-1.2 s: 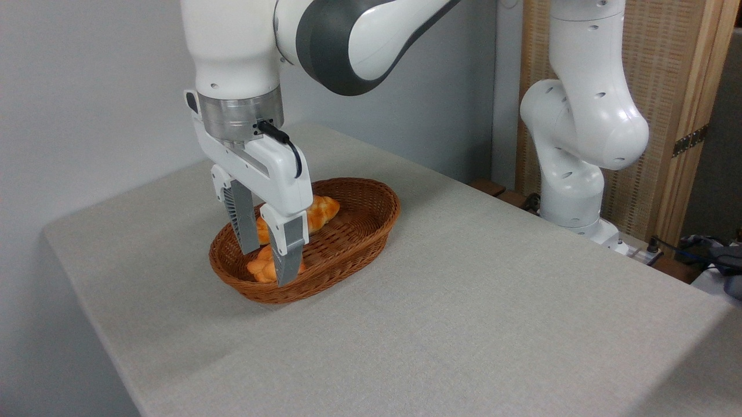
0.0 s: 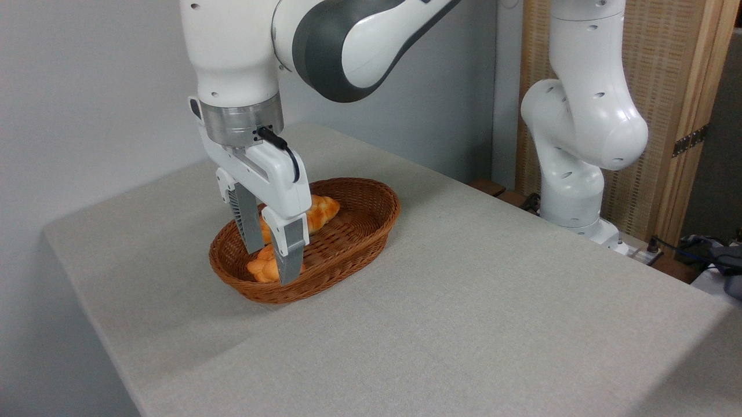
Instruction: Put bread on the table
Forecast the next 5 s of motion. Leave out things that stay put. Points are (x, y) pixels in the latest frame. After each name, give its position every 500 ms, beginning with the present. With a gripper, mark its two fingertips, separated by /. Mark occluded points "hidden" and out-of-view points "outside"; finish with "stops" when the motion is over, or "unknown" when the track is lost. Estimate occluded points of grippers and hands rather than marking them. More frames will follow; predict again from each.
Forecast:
round knotted bread roll: (276, 264) (276, 264) (276, 264) (276, 264) (276, 264) (275, 265) (275, 265) (275, 265) (275, 263) (274, 252) (274, 242)
robot gripper: (254, 251)/(288, 283) (250, 242)/(284, 273) (256, 222)/(287, 251) (260, 224)/(287, 251) (258, 242)/(284, 269) (258, 251)/(283, 277) (259, 254)/(282, 278) (260, 256)/(281, 277) (261, 254)/(279, 274) (261, 240)/(278, 258) (262, 225)/(277, 243)

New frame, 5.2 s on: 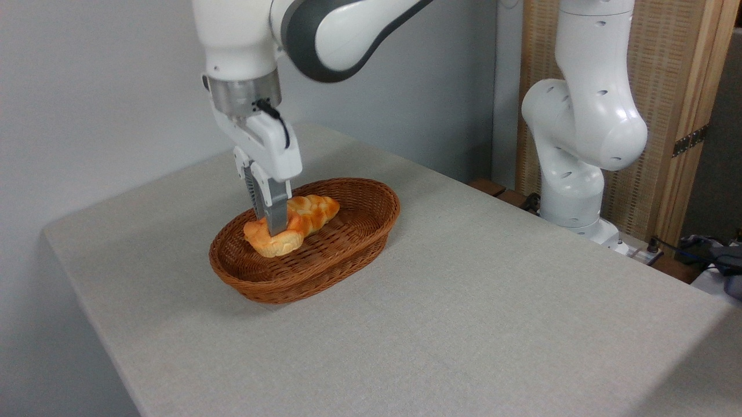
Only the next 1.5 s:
round knotted bread roll: (274, 236) (300, 260) (330, 290) (330, 300)
robot gripper: (262, 218)/(276, 235) (284, 242)/(305, 260) (313, 271)/(341, 291) (314, 275)/(355, 299)

